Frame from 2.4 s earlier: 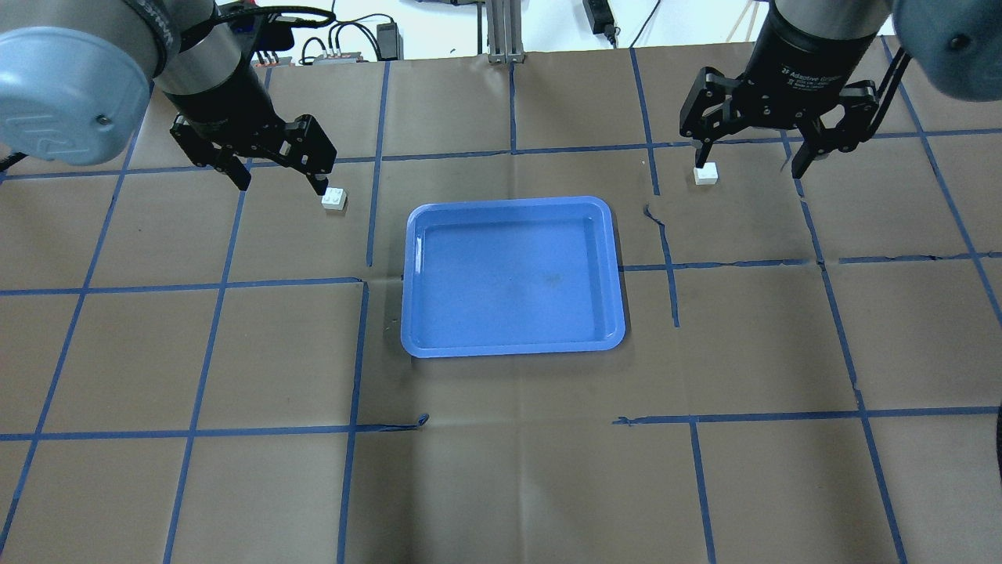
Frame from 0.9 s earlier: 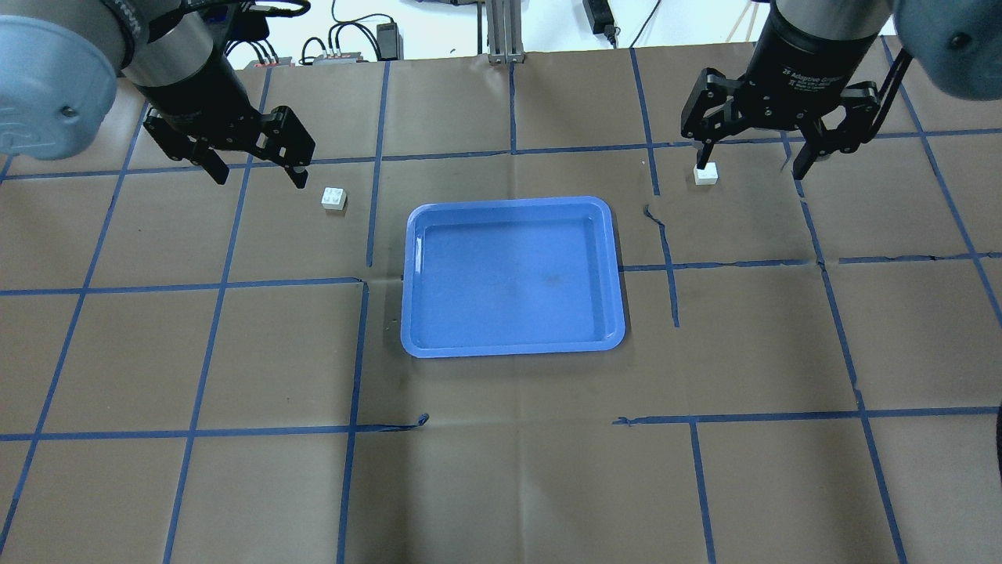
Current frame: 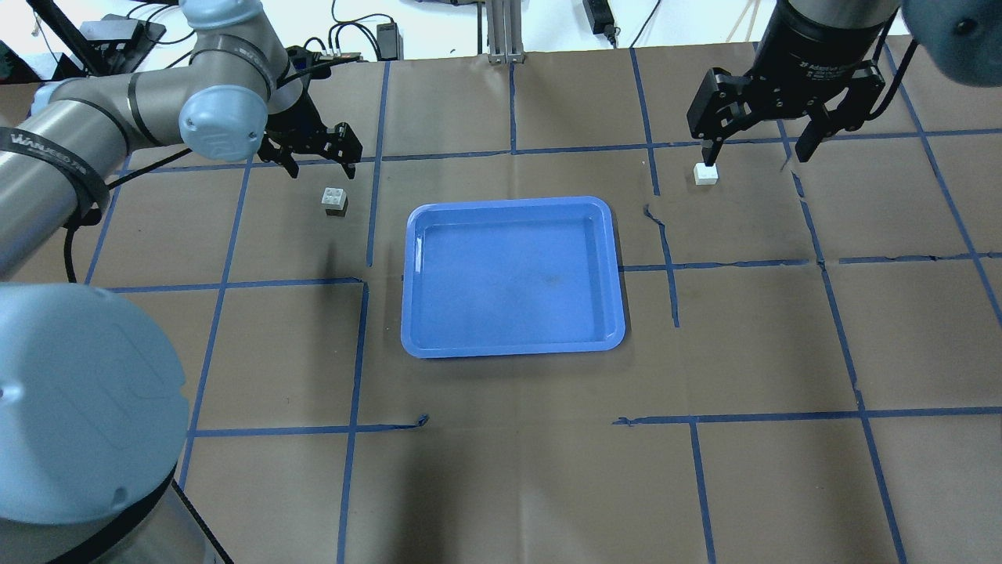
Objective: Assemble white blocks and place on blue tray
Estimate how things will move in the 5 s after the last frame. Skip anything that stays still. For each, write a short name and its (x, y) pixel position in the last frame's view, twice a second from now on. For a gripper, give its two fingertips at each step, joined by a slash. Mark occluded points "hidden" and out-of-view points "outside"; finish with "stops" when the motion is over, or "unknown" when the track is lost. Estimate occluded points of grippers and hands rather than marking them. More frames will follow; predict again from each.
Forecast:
white block: (333, 199) (333, 199) (333, 199) (339, 199) (357, 206) (390, 221) (441, 234) hidden (479, 284) stops
robot's left gripper: (297, 172)/(349, 172) (319, 183)/(366, 184) (324, 198)/(368, 200) (336, 202)/(356, 202) (334, 199)/(355, 199) (376, 215)/(396, 223) (443, 226)/(451, 245) (490, 238)/(491, 259) (491, 263)/(492, 284) (489, 273)/(489, 294) (489, 249)/(491, 295)
robot's right gripper: (711, 160)/(796, 156) (756, 154)/(832, 135) (779, 145)/(845, 114) (800, 152)/(851, 109) (803, 167)/(809, 113) (759, 163)/(743, 111) (741, 171)/(722, 126) (730, 191)/(714, 149) (727, 196)/(713, 155) (727, 199)/(714, 158) (716, 199)/(705, 158)

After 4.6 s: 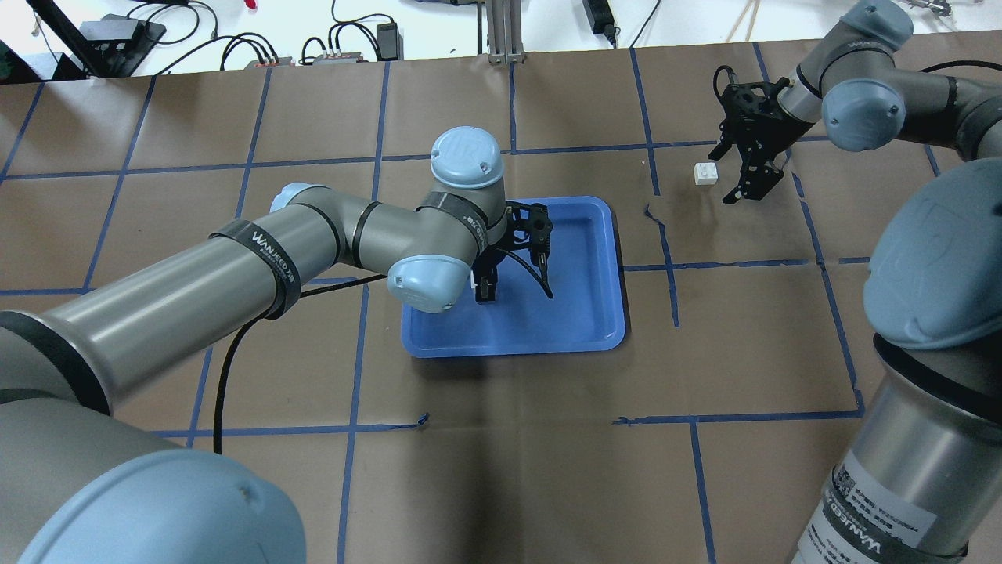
white block: (706, 174) (706, 174) (706, 174) (706, 174) (706, 174) (714, 152) (670, 159) (596, 202) (540, 251) (520, 277) (512, 278)
robot's left gripper: (489, 272)/(490, 296) (487, 237)/(490, 286) (469, 167)/(478, 221) (397, 126)/(421, 183) (304, 115)/(355, 155) (238, 148)/(310, 164) (179, 184)/(261, 192) stops
robot's right gripper: (725, 200)/(712, 159) (714, 198)/(703, 158) (713, 195)/(702, 156) (713, 195)/(703, 159) (708, 183)/(704, 167) (716, 161)/(712, 144) (673, 164)/(669, 146) (590, 215)/(588, 196) (533, 268)/(534, 248) (518, 290)/(519, 271) (510, 291)/(512, 272)

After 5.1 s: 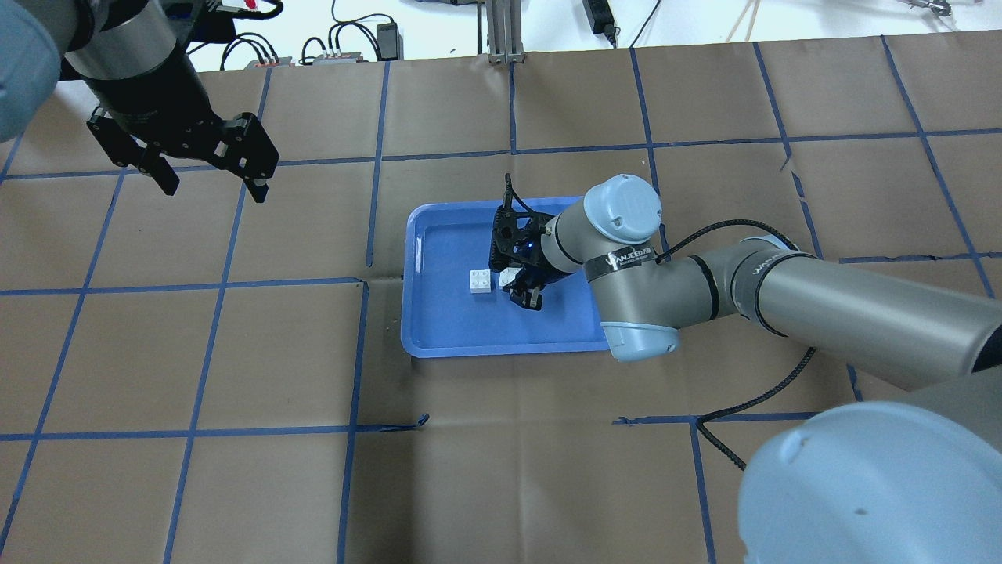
robot's right gripper: (509, 289)/(511, 270) (507, 283)/(509, 264) (502, 287)/(504, 267) (498, 290)/(500, 270) (498, 290)/(500, 271) (498, 292)/(500, 272) (498, 293)/(501, 274) (494, 299)/(499, 267) (489, 304)/(499, 254) (498, 282)/(512, 232) (560, 250)/(585, 201)

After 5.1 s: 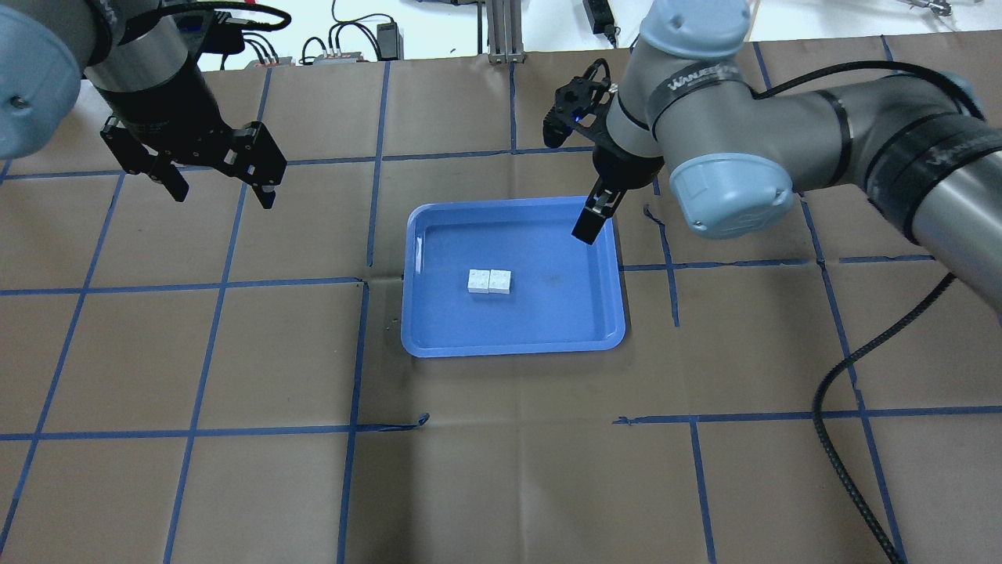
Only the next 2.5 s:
robot's right gripper: (583, 238)/(612, 191) (666, 202)/(722, 162) (726, 171)/(809, 147) (747, 163)/(842, 155) (726, 179)/(820, 184) (711, 191)/(801, 200)

